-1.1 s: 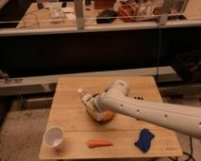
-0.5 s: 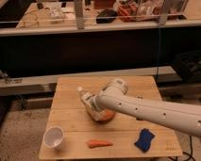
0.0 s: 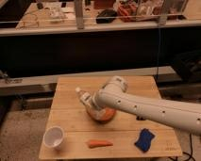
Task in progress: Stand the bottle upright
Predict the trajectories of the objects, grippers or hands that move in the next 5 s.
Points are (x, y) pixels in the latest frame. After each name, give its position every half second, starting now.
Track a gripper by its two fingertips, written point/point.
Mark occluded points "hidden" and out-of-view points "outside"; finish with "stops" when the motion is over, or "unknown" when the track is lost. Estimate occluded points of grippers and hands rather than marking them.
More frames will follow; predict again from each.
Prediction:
clear plastic bottle with white cap: (87, 100) (95, 99) (103, 98) (112, 97) (120, 97) (122, 97) (127, 92) (122, 93) (119, 94) (122, 97) (122, 102)
robot's right gripper: (92, 108)/(91, 109) (98, 106)/(96, 107) (120, 102)/(119, 104) (130, 102)/(129, 103) (127, 102)/(127, 103) (129, 101)/(129, 103) (131, 97)/(131, 98) (125, 98)/(125, 99) (122, 101)/(122, 102) (125, 104)/(125, 106) (125, 109)/(125, 110)

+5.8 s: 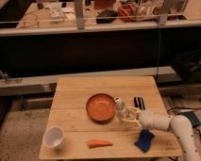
clear plastic bottle with white cap: (122, 110) (118, 113) (117, 118) (117, 121) (117, 122) (118, 122) (119, 122) (120, 123) (122, 125) stops
robot's right gripper: (124, 117)/(124, 118) (121, 120)/(121, 121) (119, 123)/(118, 124) (119, 125)/(118, 126) (120, 126)/(119, 127) (121, 126)/(120, 128) (121, 127)/(121, 129) (123, 122)/(119, 134) (124, 122)/(120, 136) (125, 120)/(121, 137) (126, 115)/(123, 134)

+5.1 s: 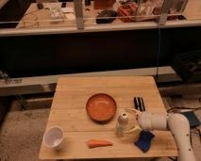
robot's right gripper: (127, 113)/(124, 133) (131, 106)/(133, 130) (137, 106)/(143, 130) stops

